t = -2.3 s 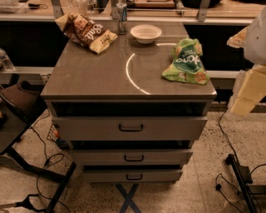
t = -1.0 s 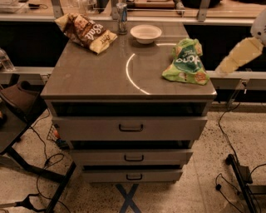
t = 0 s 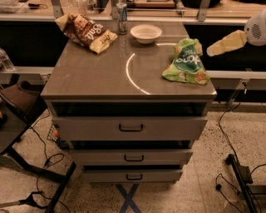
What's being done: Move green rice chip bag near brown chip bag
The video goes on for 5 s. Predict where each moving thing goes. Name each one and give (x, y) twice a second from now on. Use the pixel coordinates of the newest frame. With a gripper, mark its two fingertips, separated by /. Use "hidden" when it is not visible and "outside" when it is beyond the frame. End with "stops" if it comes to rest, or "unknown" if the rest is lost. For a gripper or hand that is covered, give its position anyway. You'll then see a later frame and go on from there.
green rice chip bag: (187, 63) (187, 63) (187, 63) (187, 63) (187, 63) (187, 62) (186, 61) (185, 60) (185, 61) (185, 61) (183, 55)
robot gripper: (209, 53)/(209, 50) (195, 54)/(196, 55) (189, 56)/(191, 58) (187, 58)/(189, 60) (181, 62)/(183, 64) (177, 61)/(179, 65) (176, 61)/(178, 64) (176, 61)/(177, 63) (175, 61)/(177, 63) (175, 61)/(177, 63) (174, 55)/(175, 57)

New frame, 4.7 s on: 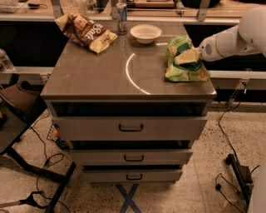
green rice chip bag: (185, 61) (180, 51) (173, 39) (165, 36) (147, 36) (128, 52) (119, 59) (99, 57) (78, 56) (81, 57) (82, 58)
robot gripper: (175, 61)/(177, 63) (172, 51)/(173, 53) (165, 39)/(166, 40) (156, 36)/(158, 38) (139, 37)/(141, 39) (121, 52)/(122, 54) (112, 59)/(113, 61) (91, 57)/(93, 58) (70, 54)/(72, 56) (72, 55)/(74, 57) (70, 56)/(75, 58)

